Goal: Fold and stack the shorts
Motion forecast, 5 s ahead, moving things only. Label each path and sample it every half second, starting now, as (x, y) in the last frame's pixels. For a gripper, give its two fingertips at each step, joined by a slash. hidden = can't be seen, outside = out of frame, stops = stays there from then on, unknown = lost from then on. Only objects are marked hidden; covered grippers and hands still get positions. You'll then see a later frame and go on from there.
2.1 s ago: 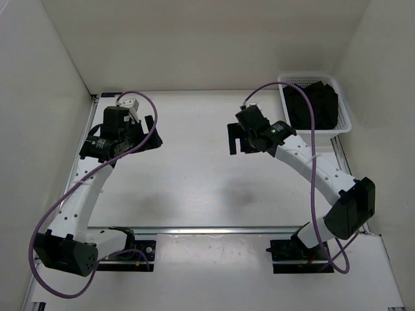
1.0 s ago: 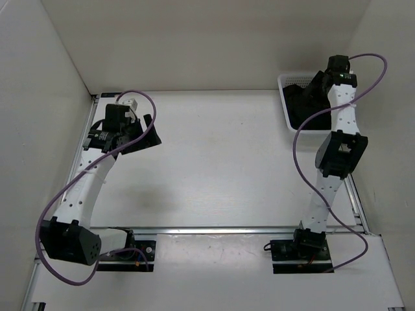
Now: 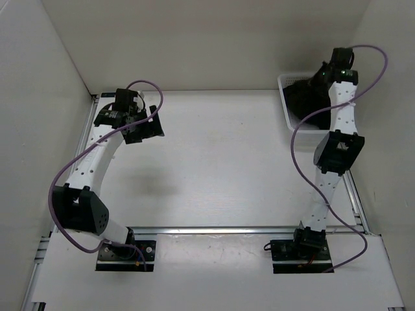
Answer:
black shorts: (311, 103) (253, 96) (227, 163) (220, 179) (220, 179) (221, 172) (223, 153) (227, 156) (228, 158) (219, 139) (206, 121)
robot's left gripper: (142, 140)/(163, 134) (121, 125)/(142, 116) (130, 136)/(149, 128) (175, 186)/(192, 182) (182, 194)/(195, 190) (177, 168)/(177, 168) (187, 154)/(197, 152) (203, 155)/(217, 153) (213, 156)/(213, 156) (190, 125)/(190, 125) (144, 64)/(144, 64)
robot's right gripper: (308, 86)/(308, 86) (280, 41)/(280, 41) (245, 105)/(260, 109) (242, 142)/(261, 144) (215, 122)/(232, 124) (219, 117)/(219, 117) (228, 95)/(228, 95) (242, 104)/(242, 104) (246, 106)/(246, 106) (247, 103)/(247, 103) (234, 64)/(234, 64)

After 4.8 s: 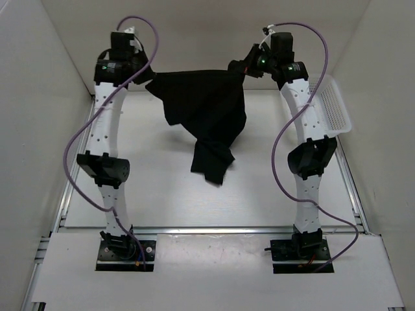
black shorts: (207, 113) (205, 132) (204, 152) (204, 157) (204, 155) (205, 146) (211, 161) (212, 171) (211, 172) (213, 150) (211, 128)
robot's left gripper: (154, 76)/(154, 76) (154, 108)/(155, 108) (158, 172)/(162, 170) (143, 198)/(158, 183) (149, 191)/(149, 191) (148, 176)/(148, 176) (145, 174)/(145, 174) (139, 185)/(150, 175) (141, 194)/(153, 184) (148, 172)/(148, 172) (147, 94)/(147, 94)
robot's right gripper: (237, 69)/(237, 69) (246, 105)/(259, 107) (270, 167)/(270, 167) (238, 167)/(252, 169) (239, 165)/(253, 166) (245, 157)/(245, 157) (266, 168)/(266, 168) (257, 180)/(267, 185) (243, 201)/(252, 206) (241, 165)/(241, 165) (254, 95)/(254, 95)

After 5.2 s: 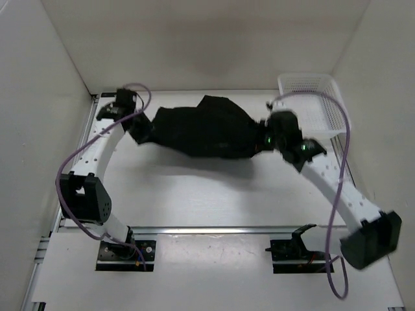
black shorts: (207, 128) (215, 158) (215, 159) (215, 156) (214, 146) (210, 121) (197, 123) (206, 161) (206, 161) (206, 161) (204, 165)
robot's left gripper: (150, 141)/(158, 135) (148, 170)/(158, 164) (149, 190)/(163, 179) (159, 180)/(159, 180) (160, 177)/(160, 177) (144, 88)/(144, 88) (141, 141)/(141, 141) (135, 146)/(146, 137) (171, 126)/(185, 121) (184, 126)/(192, 123) (177, 133)/(177, 133)
robot's right gripper: (253, 140)/(253, 140) (253, 186)/(260, 190) (249, 193)/(260, 205) (253, 192)/(257, 197) (254, 186)/(254, 186) (253, 80)/(253, 80) (247, 148)/(248, 148) (259, 156)/(265, 158) (253, 129)/(267, 134) (252, 136)/(259, 138) (254, 135)/(254, 135)

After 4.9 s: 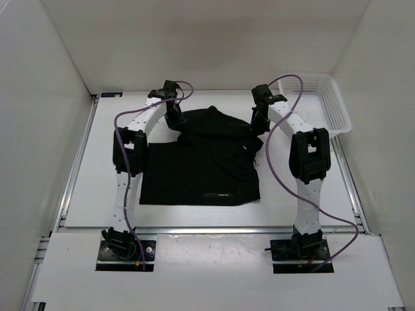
black shorts: (205, 163) (201, 171) (201, 169) (204, 168) (210, 161) (214, 157) (214, 157) (213, 156) (211, 153) (203, 144) (201, 144)
robot's left gripper: (183, 131)/(183, 131) (163, 132)/(178, 126) (163, 130)/(178, 124) (182, 124)/(182, 124) (160, 76)/(160, 76) (168, 86)/(169, 86) (183, 122)/(196, 117) (196, 117)/(196, 117) (168, 85)/(168, 85) (154, 81)/(154, 81) (154, 98)/(170, 89)
robot's right gripper: (255, 135)/(255, 135) (254, 137)/(254, 137) (255, 135)/(255, 135) (255, 130)/(255, 130) (257, 119)/(257, 119) (258, 118)/(258, 118) (257, 124)/(257, 124) (257, 125)/(257, 125) (257, 126)/(257, 126) (256, 115)/(256, 115) (245, 100)/(266, 99)

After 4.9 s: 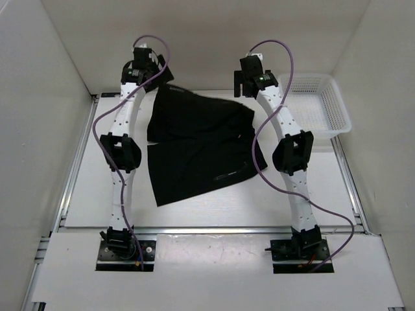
black shorts: (201, 143) (202, 146) (202, 146) (202, 145) (201, 144) (205, 149) (211, 149) (209, 138) (211, 132) stops
robot's left gripper: (155, 87)/(172, 78) (141, 97)/(157, 88) (146, 193)/(160, 182) (164, 203)/(169, 199) (166, 196)/(166, 196) (159, 192)/(159, 192) (155, 179)/(155, 179) (160, 117)/(160, 117) (163, 100)/(177, 90) (147, 116)/(162, 106) (155, 153)/(168, 145)
robot's right gripper: (242, 93)/(262, 93) (249, 113)/(268, 116) (254, 165)/(267, 172) (252, 160)/(266, 169) (251, 165)/(260, 171) (259, 177)/(259, 177) (269, 193)/(269, 193) (270, 154)/(270, 154) (263, 114)/(273, 121) (260, 131)/(275, 139) (259, 153)/(274, 161)

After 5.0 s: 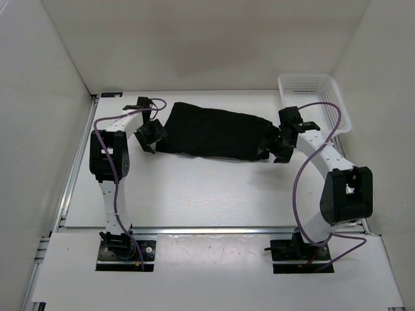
black shorts: (213, 133) (210, 137) (194, 146) (194, 146) (190, 146) (193, 146) (210, 154) (218, 155) (200, 158) (183, 160) (213, 163)
robot's left gripper: (155, 153)/(168, 145) (156, 155)/(156, 155) (135, 173)/(150, 163) (126, 156)/(143, 143) (124, 157)/(142, 145) (124, 157)/(142, 145) (129, 157)/(146, 145) (144, 161)/(161, 151) (145, 165)/(162, 155) (149, 166)/(150, 165) (148, 166)/(158, 160)
robot's right gripper: (259, 153)/(274, 161) (260, 151)/(275, 159) (253, 158)/(271, 168) (241, 147)/(255, 160) (236, 143)/(246, 152) (241, 149)/(243, 150) (265, 160)/(267, 161) (268, 146)/(271, 146) (231, 133)/(233, 132) (212, 135)/(214, 134) (266, 147)/(268, 147)

